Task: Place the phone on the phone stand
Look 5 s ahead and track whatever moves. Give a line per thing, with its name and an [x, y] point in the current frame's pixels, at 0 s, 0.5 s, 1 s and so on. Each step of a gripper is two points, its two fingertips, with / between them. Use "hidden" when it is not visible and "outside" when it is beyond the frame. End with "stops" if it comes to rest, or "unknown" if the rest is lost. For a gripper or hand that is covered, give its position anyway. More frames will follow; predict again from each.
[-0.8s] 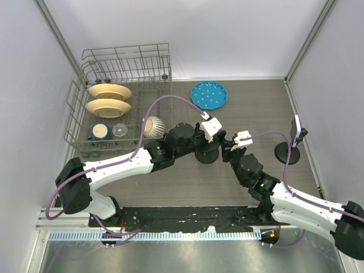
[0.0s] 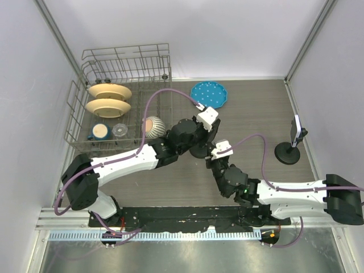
black phone stand: [202, 144] [205, 145] [205, 147] [199, 164] [199, 166] [198, 165] [201, 161] [202, 160] [205, 159] [214, 154] [231, 141]
dark phone: [213, 131] [213, 138] [206, 144] [203, 153] [201, 154] [199, 152] [203, 148] [205, 146] [207, 145] [212, 136] [225, 121]
robot's left gripper: [211, 126]/[214, 127] [214, 130]/[216, 132] [212, 143]/[213, 146] [204, 151]/[204, 154] [204, 153]/[203, 156] [204, 150]/[204, 153] [208, 146]/[207, 149] [211, 145]/[210, 147] [211, 147]/[210, 151] [207, 125]/[211, 144] [173, 97]/[192, 108]
robot's right gripper: [208, 141]/[208, 141] [229, 136]/[238, 135] [209, 153]/[219, 147] [202, 159]/[211, 149] [198, 163]/[205, 154] [198, 160]/[202, 155] [201, 155]/[210, 149] [205, 150]/[210, 146] [207, 153]/[209, 151] [212, 144]/[214, 143] [225, 123]/[228, 123]

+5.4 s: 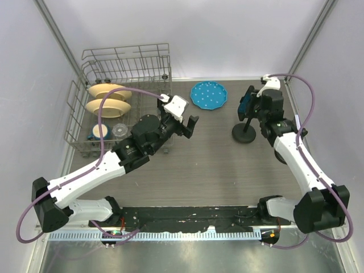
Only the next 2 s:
black phone stand: [245, 125] [278, 118] [284, 116] stops
dark phone: [246, 103] [288, 94] [293, 93] [289, 97] [289, 97]
robot's left gripper: [179, 103]/[198, 116] [188, 112]/[206, 125] [191, 117]/[208, 129] stops
robot's right gripper: [247, 104]/[250, 105] [288, 94]/[290, 96] [294, 93]/[297, 94] [289, 98]/[291, 99] [289, 91]/[304, 95]

